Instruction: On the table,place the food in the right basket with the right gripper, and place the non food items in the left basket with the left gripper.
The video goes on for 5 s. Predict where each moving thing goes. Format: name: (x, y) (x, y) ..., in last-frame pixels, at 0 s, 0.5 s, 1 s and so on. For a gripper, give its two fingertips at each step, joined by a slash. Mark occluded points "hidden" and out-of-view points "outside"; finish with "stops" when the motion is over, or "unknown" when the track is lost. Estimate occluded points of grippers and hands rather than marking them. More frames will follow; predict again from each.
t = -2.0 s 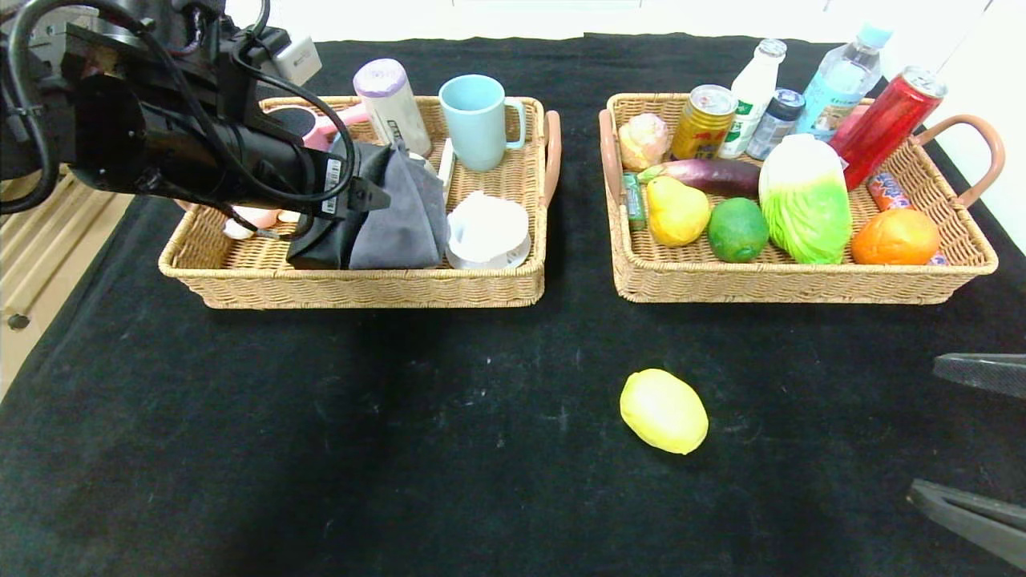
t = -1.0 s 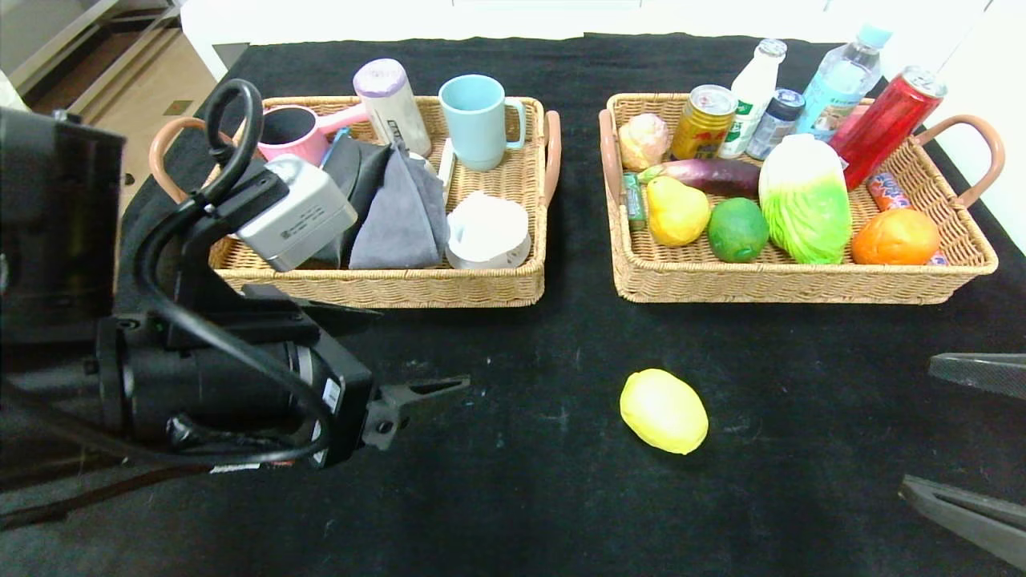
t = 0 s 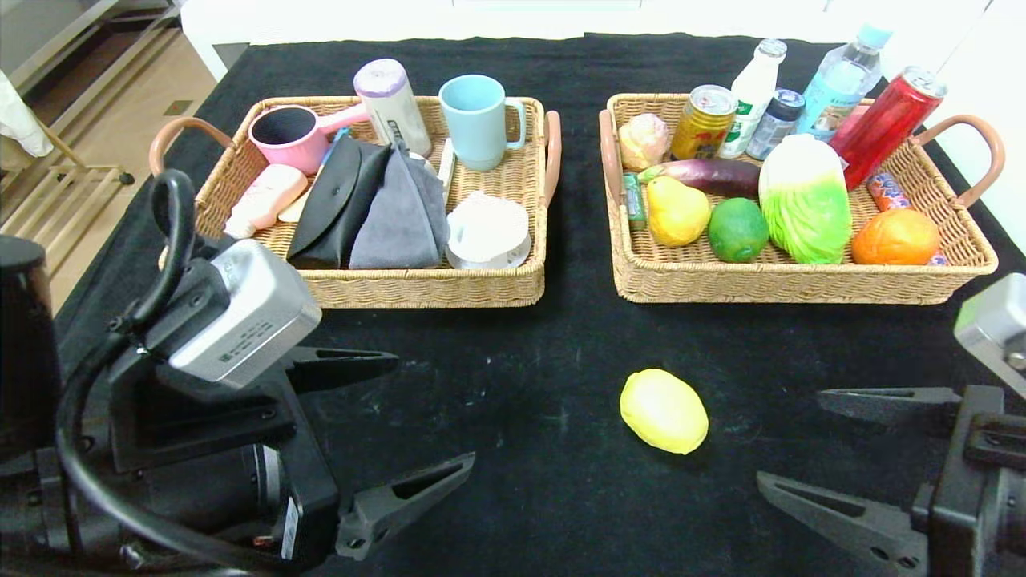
yellow lemon: (664, 410) (664, 410) (664, 410) (664, 410) (664, 410) (664, 410) (664, 411) (667, 408) (671, 401) (676, 395) (704, 307)
left gripper: (475, 457)/(399, 359) (465, 442)/(389, 352) (451, 424)/(373, 340) (437, 410)/(356, 328) (425, 398)/(343, 320) (415, 388)/(333, 313) (416, 388)/(333, 314) (416, 390)/(334, 315) stops
right gripper: (757, 478)/(818, 397) (698, 429)/(778, 373) (640, 394)/(728, 352) (613, 393)/(704, 357) (607, 402)/(707, 377) (604, 414)/(711, 393) (613, 418)/(704, 400) (621, 415)/(703, 398) (625, 410)/(709, 392) (628, 404)/(715, 385) (652, 321)/(743, 297)

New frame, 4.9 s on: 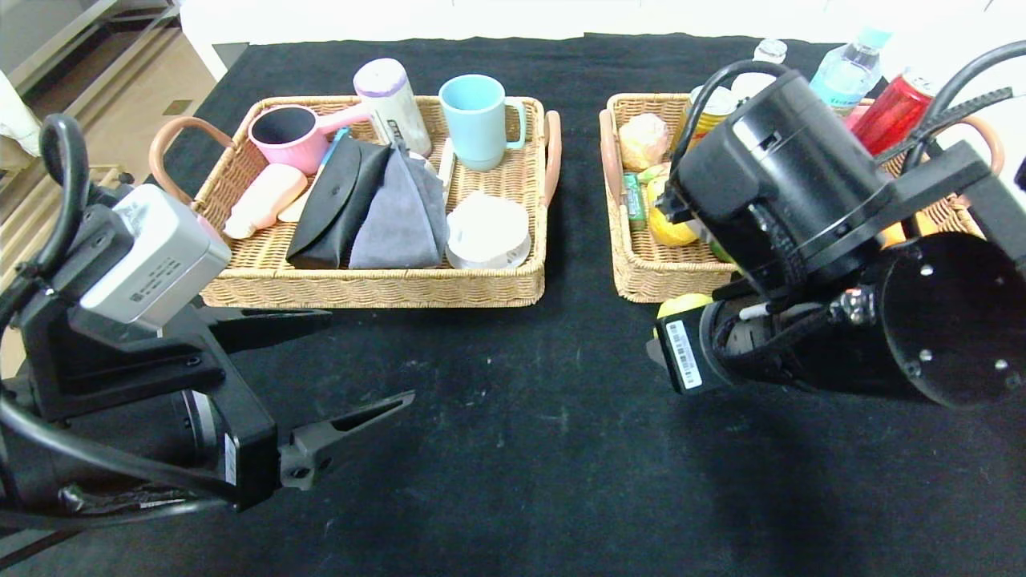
yellow lemon: (699, 337) (718, 231) (734, 178) (738, 157) (735, 161) (729, 167) (722, 174) (714, 181) (707, 188) stops
left gripper: (415, 394)/(333, 316) (420, 402)/(341, 319) (416, 401)/(337, 318) (415, 401)/(337, 317) (418, 401)/(338, 319) (420, 402)/(341, 319) (419, 404)/(340, 319) (417, 405)/(338, 320) (415, 407)/(337, 321) (354, 412)/(267, 328) (177, 534)/(83, 424)
right gripper: (649, 349)/(739, 325) (662, 246)/(755, 221) (686, 192)/(771, 170) (700, 157)/(775, 154) (699, 155)/(772, 162) (695, 161)/(766, 170) (691, 178)/(762, 174) (686, 199)/(760, 177) (681, 220)/(757, 180) (787, 295)/(885, 255) outside

